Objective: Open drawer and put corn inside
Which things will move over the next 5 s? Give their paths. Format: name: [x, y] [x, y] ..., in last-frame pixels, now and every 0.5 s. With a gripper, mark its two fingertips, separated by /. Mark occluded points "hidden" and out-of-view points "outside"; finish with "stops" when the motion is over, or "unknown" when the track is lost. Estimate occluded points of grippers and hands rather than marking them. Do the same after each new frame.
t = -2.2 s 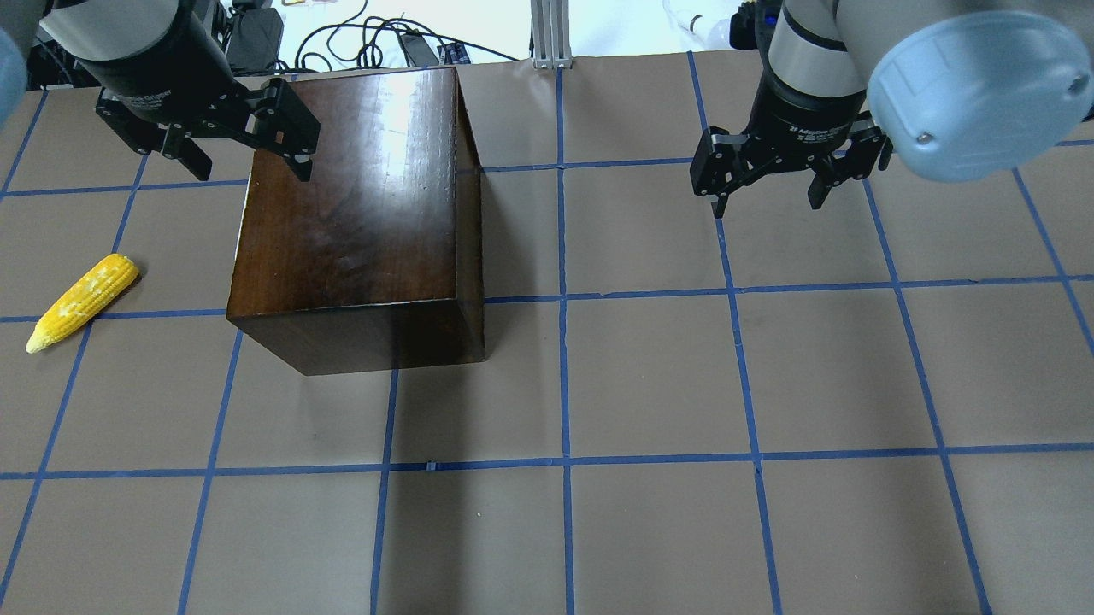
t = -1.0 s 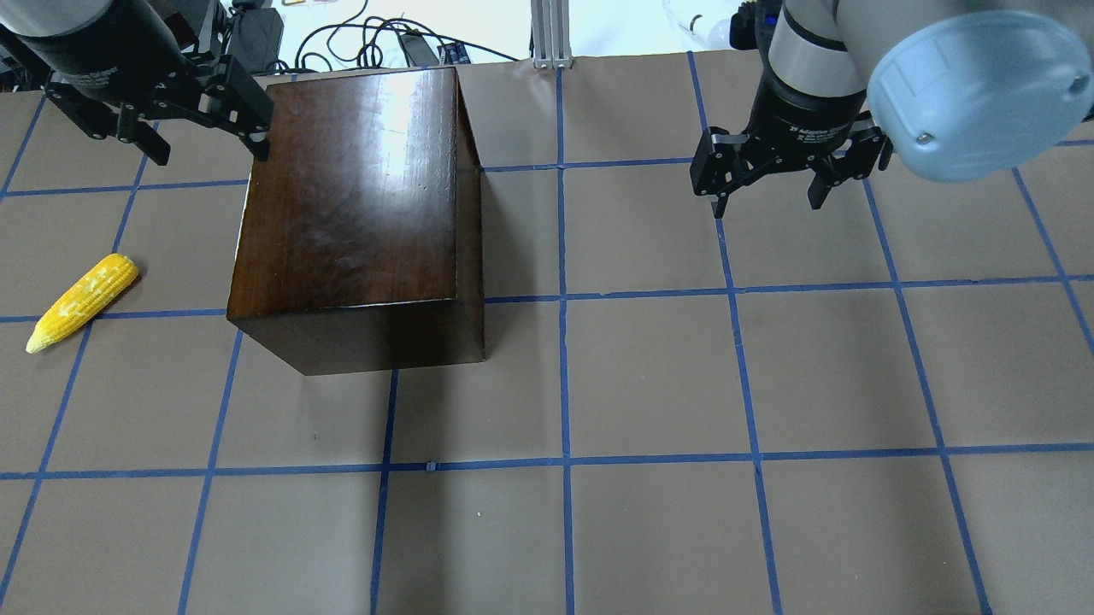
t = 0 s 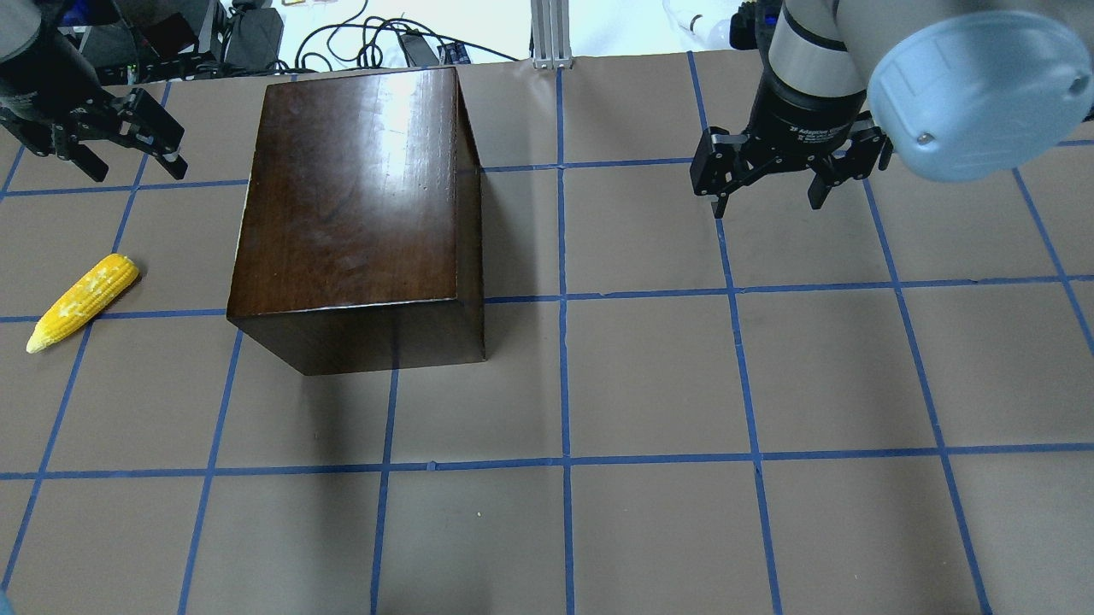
wooden drawer with white handle: hidden hidden hidden hidden hidden hidden hidden [323, 222] [311, 223] [292, 225] [273, 226]
robot's left gripper: [107, 175]/[181, 173] [135, 192]/[199, 190] [157, 208]/[213, 199] [184, 218]/[236, 206] [202, 225]/[251, 209] [209, 224]/[256, 209] [212, 227]/[259, 211] [208, 232]/[254, 216] [197, 232]/[243, 215] [173, 236]/[219, 218] [154, 239]/[199, 222]

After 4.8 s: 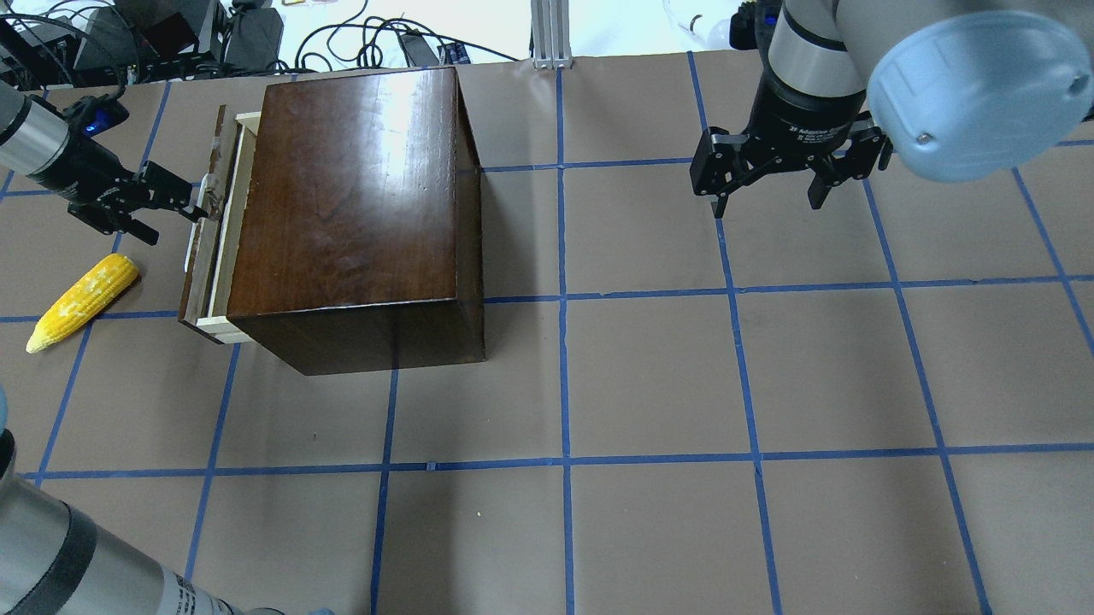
yellow corn cob: [84, 302] [84, 302] [84, 302] [84, 302] [84, 302] [84, 302] [84, 302] [84, 303] [84, 303] [84, 304] [66, 288]
wooden drawer with white handle: [280, 226] [263, 227] [244, 228] [234, 229] stops
robot's left gripper: [160, 239]/[205, 221] [144, 242]/[189, 224] [124, 244]/[169, 227] [95, 241]/[145, 224] [65, 236]/[117, 228] [50, 255]/[99, 260] [66, 274]/[111, 284] [76, 282]/[119, 293] [89, 287]/[115, 294] [92, 287]/[104, 290] [70, 264]/[84, 268]

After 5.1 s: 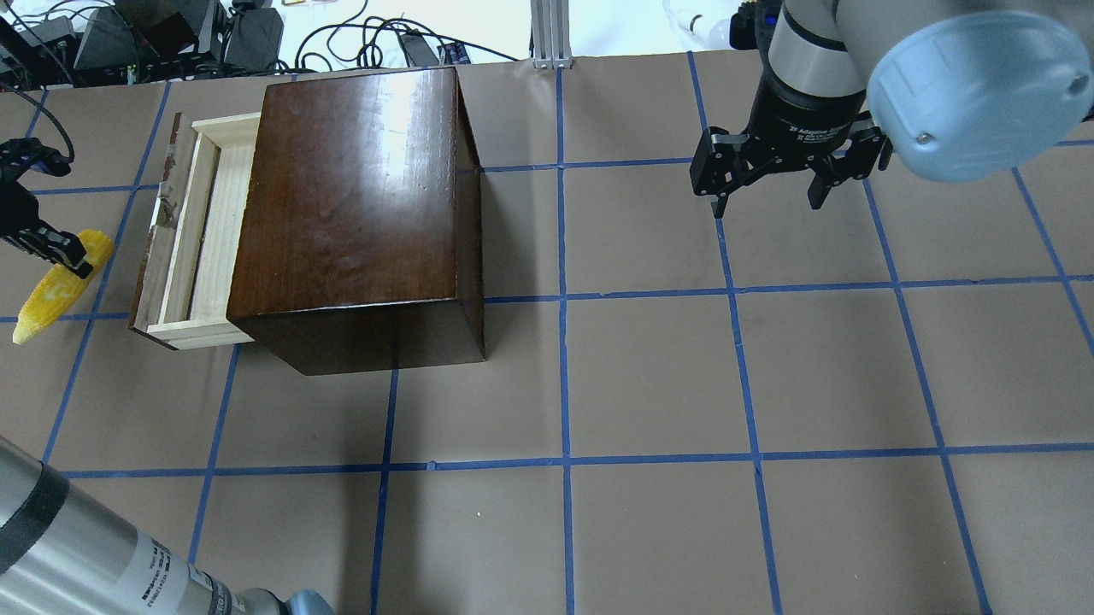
yellow corn cob: [63, 285] [65, 201] [133, 162] [169, 170] [206, 196] [212, 206] stops
robot's left gripper: [67, 257]/[81, 261] [69, 183]/[86, 186] [135, 144]/[153, 144] [177, 153]/[195, 150] [204, 182]/[222, 178] [183, 185]/[237, 174] [167, 159]/[234, 146] [209, 131]/[284, 121] [255, 133]/[339, 124] [241, 174]/[332, 165] [233, 182]/[324, 174]

